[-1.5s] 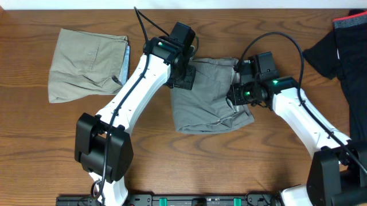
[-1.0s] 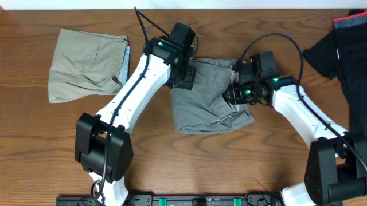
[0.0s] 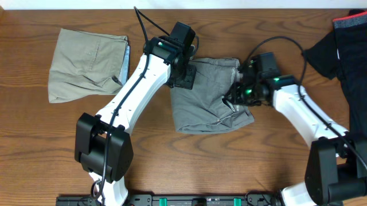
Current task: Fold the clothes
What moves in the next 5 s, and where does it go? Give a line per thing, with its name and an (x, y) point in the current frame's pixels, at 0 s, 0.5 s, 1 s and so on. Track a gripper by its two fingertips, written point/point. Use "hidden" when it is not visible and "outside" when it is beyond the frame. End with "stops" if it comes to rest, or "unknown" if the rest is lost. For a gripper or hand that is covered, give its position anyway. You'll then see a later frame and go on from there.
folded gray shorts: (210, 96) (214, 96) (218, 96) (223, 96) (230, 97) (235, 99) stops
robot's left gripper: (176, 80)/(191, 84) (176, 80)/(191, 84) (176, 80)/(191, 84) (176, 80)/(191, 84) (183, 80)/(196, 84) (206, 94)/(210, 96) (206, 101)/(209, 102) (201, 89)/(207, 92) (202, 104)/(212, 106) (198, 116)/(209, 117) (202, 116)/(203, 116)
robot's right gripper: (226, 97)/(232, 98) (217, 99)/(224, 99) (233, 99)/(233, 99) (254, 102)/(254, 102) (256, 98)/(263, 99) (258, 103)/(258, 103) (271, 117)/(271, 117) (268, 86)/(268, 86) (244, 71)/(244, 71) (244, 75)/(244, 75) (251, 74)/(251, 74)

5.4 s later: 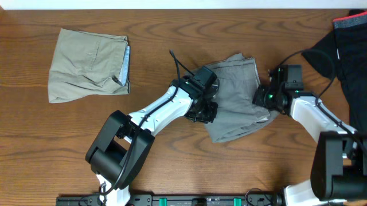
folded gray shorts: (235, 98) (232, 100) (218, 100) (218, 100) (220, 100) (209, 88) (205, 83) stops
robot's left gripper: (210, 120)/(211, 120) (207, 102)/(208, 102) (192, 68)/(193, 68) (188, 91)/(194, 91) (196, 113)/(203, 113) (180, 78)/(187, 77) (169, 73)/(187, 70) (151, 91)/(175, 84) (162, 99)/(182, 87) (178, 102)/(193, 88) (194, 99)/(207, 90)
robot's right gripper: (255, 99)/(255, 99) (253, 117)/(253, 117) (226, 118)/(226, 118) (246, 87)/(246, 87) (258, 109)/(258, 109) (246, 121)/(246, 121) (232, 95)/(233, 95) (230, 95)/(230, 95) stops

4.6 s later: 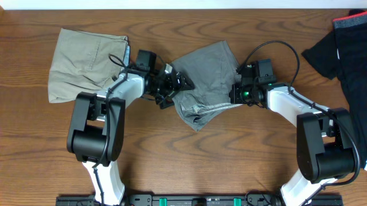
folded gray shorts: (205, 83) (203, 81) (201, 80) (149, 38) (116, 50) (89, 42) (84, 25) (88, 18) (94, 21) (96, 21) (96, 19)
robot's left gripper: (179, 102)/(195, 89) (196, 100)/(206, 93) (192, 95)/(192, 94) (135, 25)/(136, 25) (86, 42)/(86, 41) (81, 38)/(81, 37) (72, 18)/(72, 17) (81, 18)/(82, 18) (86, 9)/(86, 9) (89, 11)/(89, 11) (90, 8)/(91, 8)
robot's right gripper: (230, 95)/(230, 95) (230, 95)/(230, 95) (234, 97)/(234, 97) (244, 77)/(244, 77) (244, 81)/(244, 81) (244, 81)/(244, 81) (244, 82)/(244, 82) (244, 85)/(244, 85) (244, 88)/(244, 88) (243, 91)/(243, 91) (243, 91)/(243, 91)

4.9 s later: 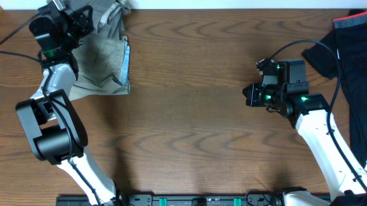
folded gray shorts: (96, 18) (96, 24) (95, 30) (95, 36) (96, 53) (93, 58) stops
robot's left gripper: (89, 8)/(90, 7) (89, 7)/(90, 6) (89, 9)/(90, 9) (99, 37)/(100, 36) (90, 65)/(94, 60) (78, 88)/(92, 69) (88, 65)/(89, 65) (104, 88)/(105, 88) (98, 70)/(122, 70) (84, 91)/(120, 96) (83, 92)/(119, 96)
robot's right gripper: (243, 91)/(243, 91) (243, 91)/(243, 91) (242, 92)/(242, 92) (242, 92)/(242, 92) (242, 91)/(242, 91) (242, 90)/(242, 90) (242, 86)/(242, 86) (242, 89)/(242, 89) (241, 70)/(245, 70) (235, 68)/(261, 63) (235, 76)/(260, 72)

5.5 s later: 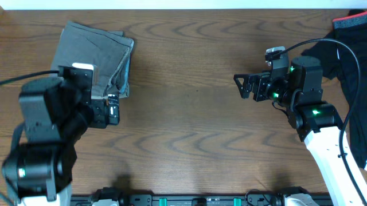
robot's left gripper: (80, 87)/(118, 92) (82, 92)/(120, 96) (93, 107)/(127, 110) (94, 112)/(128, 115) (102, 116)/(133, 119) stops
robot's right gripper: (235, 77)/(260, 73) (235, 77)/(260, 74) (235, 78)/(260, 74) (235, 78)/(260, 75) (235, 79)/(260, 75) (235, 80)/(260, 77) (235, 80)/(260, 77) (242, 80)/(269, 78) (263, 93)/(295, 88) (265, 112)/(297, 107) (257, 117)/(286, 113)

